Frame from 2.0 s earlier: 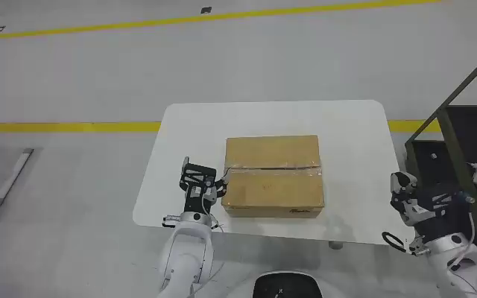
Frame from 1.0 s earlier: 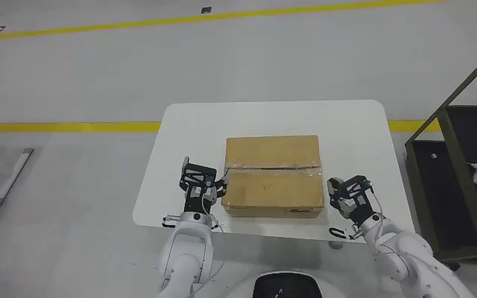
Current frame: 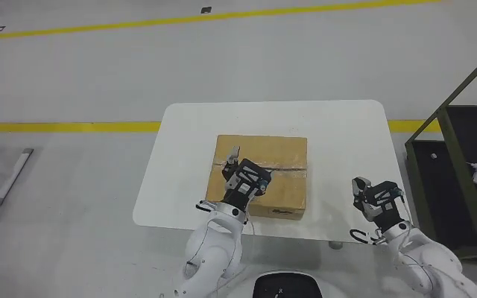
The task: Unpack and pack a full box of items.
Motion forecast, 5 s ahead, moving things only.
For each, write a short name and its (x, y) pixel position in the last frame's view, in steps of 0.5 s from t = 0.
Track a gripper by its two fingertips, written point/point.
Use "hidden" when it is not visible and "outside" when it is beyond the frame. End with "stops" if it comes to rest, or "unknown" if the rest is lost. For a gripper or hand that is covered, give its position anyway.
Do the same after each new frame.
clear packing tape strip: (260, 168) (260, 168) (260, 168) (260, 168) (260, 168) (260, 168) (260, 168) (260, 167) (259, 167) (245, 162) (214, 155)
robot's left gripper: (232, 146)/(275, 173) (237, 145)/(278, 173) (277, 147)/(305, 185) (277, 151)/(303, 186) (276, 148)/(300, 178) (290, 162)/(290, 162) (277, 151)/(296, 174) (284, 159)/(290, 168) (287, 160)/(287, 161) (275, 145)/(275, 146) (209, 122)/(210, 122)
robot's right gripper: (351, 179)/(351, 179) (368, 184)/(369, 184) (368, 189)/(368, 189) (374, 191)/(374, 191) (373, 189)/(374, 189) (373, 188)/(374, 188) (370, 185)/(371, 185) (369, 185)/(370, 185) (370, 185)/(370, 185) (370, 181)/(371, 180) (352, 168)/(352, 168)

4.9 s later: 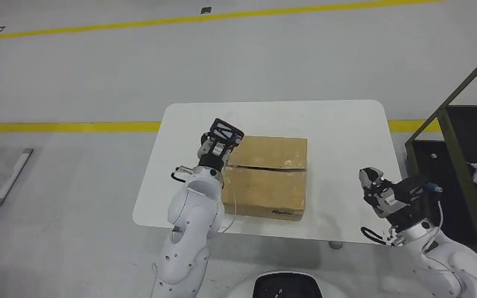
clear packing tape strip: (219, 155) (192, 154) (139, 143) hidden hidden hidden hidden hidden hidden hidden hidden
robot's left gripper: (224, 125)/(224, 125) (159, 122)/(159, 122) (128, 127)/(131, 127) (85, 136)/(139, 142) (177, 139)/(220, 161) (246, 147)/(275, 180) (237, 137)/(261, 170) (249, 134)/(264, 161) (269, 144)/(270, 145) (264, 100)/(267, 132) (262, 101)/(267, 135)
robot's right gripper: (358, 170)/(358, 169) (320, 173)/(320, 172) (305, 173)/(306, 173) (307, 172)/(307, 172) (340, 174)/(340, 174) (357, 181)/(358, 181) (359, 184)/(359, 184) (358, 184)/(358, 184) (358, 185)/(358, 185) (361, 185)/(362, 185) (365, 185)/(365, 185)

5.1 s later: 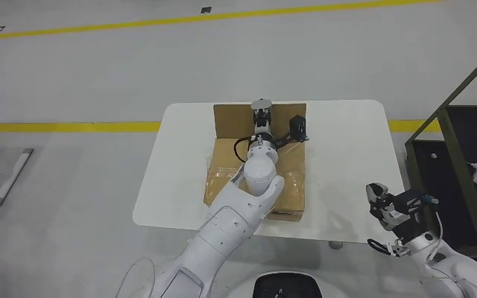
robot's left gripper: (261, 98)/(267, 132) (267, 97)/(271, 131) (263, 98)/(278, 133) (232, 124)/(258, 159) (213, 140)/(245, 171) stops
robot's right gripper: (365, 185)/(365, 185) (364, 185)/(364, 185) (360, 184)/(360, 184) (341, 198)/(341, 197) (337, 187)/(338, 187) (303, 184)/(314, 169) (297, 190)/(305, 177) (305, 171)/(315, 158) (286, 177)/(295, 163) (291, 190)/(296, 178) (289, 206)/(293, 195)

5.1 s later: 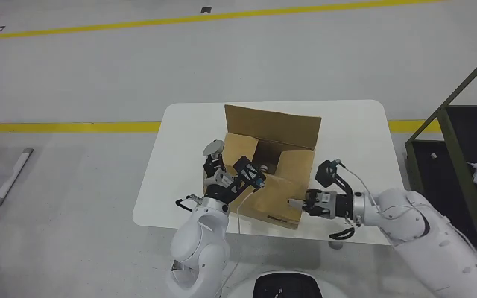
cardboard box: (262, 168) (267, 160) (267, 169) (268, 176) (268, 180) (268, 181) (268, 183) (268, 180) (267, 171) stops
robot's left gripper: (213, 140)/(245, 171) (197, 132)/(236, 161) (199, 130)/(237, 160) (201, 128)/(239, 158) (202, 128)/(239, 158) (210, 130)/(245, 161) (214, 132)/(248, 163) (214, 132)/(248, 163) (217, 136)/(249, 167) (238, 138)/(264, 172) (243, 141)/(267, 175)
robot's right gripper: (287, 203)/(289, 197) (300, 183)/(300, 182) (305, 234)/(308, 194) (300, 247)/(300, 223) (329, 216)/(337, 173) (312, 156)/(323, 144) (309, 147)/(309, 147) (289, 140)/(290, 139) (289, 122)/(289, 122) (293, 107)/(293, 107) (323, 136)/(323, 135)

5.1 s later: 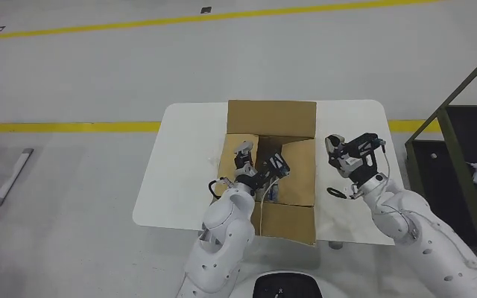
robot's left gripper: (243, 141)/(267, 175) (235, 147)/(254, 179) (243, 156)/(245, 157) (215, 142)/(232, 158) (166, 133)/(198, 157) (164, 143)/(195, 165) (187, 116)/(225, 142) (274, 150)/(308, 188) (277, 156)/(312, 192) (263, 166)/(298, 168) (267, 179)/(300, 179)
robot's right gripper: (324, 138)/(324, 138) (324, 142)/(324, 142) (319, 141)/(319, 141) (310, 148)/(310, 148) (302, 156)/(302, 155) (301, 154)/(301, 154) (327, 140)/(327, 139) (341, 148)/(342, 148) (335, 155)/(335, 155) (324, 161)/(324, 161) (317, 165)/(317, 165)

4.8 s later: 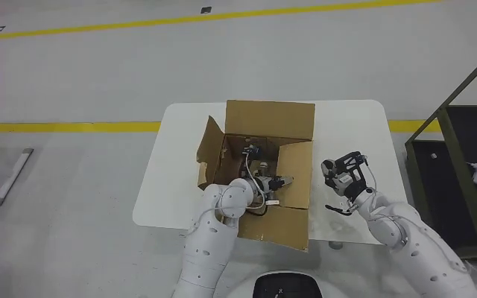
cardboard box: (258, 173) (261, 173) (265, 171) (269, 171) (270, 171) (269, 171) stops
robot's left gripper: (260, 176)/(294, 179) (277, 177)/(307, 175) (293, 164)/(324, 169) (328, 174)/(366, 201) (324, 176)/(362, 202) (261, 157)/(299, 180) (246, 163)/(282, 184) (245, 178)/(283, 189) (242, 178)/(280, 185) (247, 180)/(272, 185) (244, 180)/(275, 186)
robot's right gripper: (320, 164)/(320, 164) (314, 165)/(314, 165) (319, 157)/(336, 151) (354, 147)/(374, 145) (339, 151)/(351, 151) (339, 153)/(339, 152) (339, 152)/(339, 152) (339, 149)/(339, 149) (336, 151)/(337, 151) stops

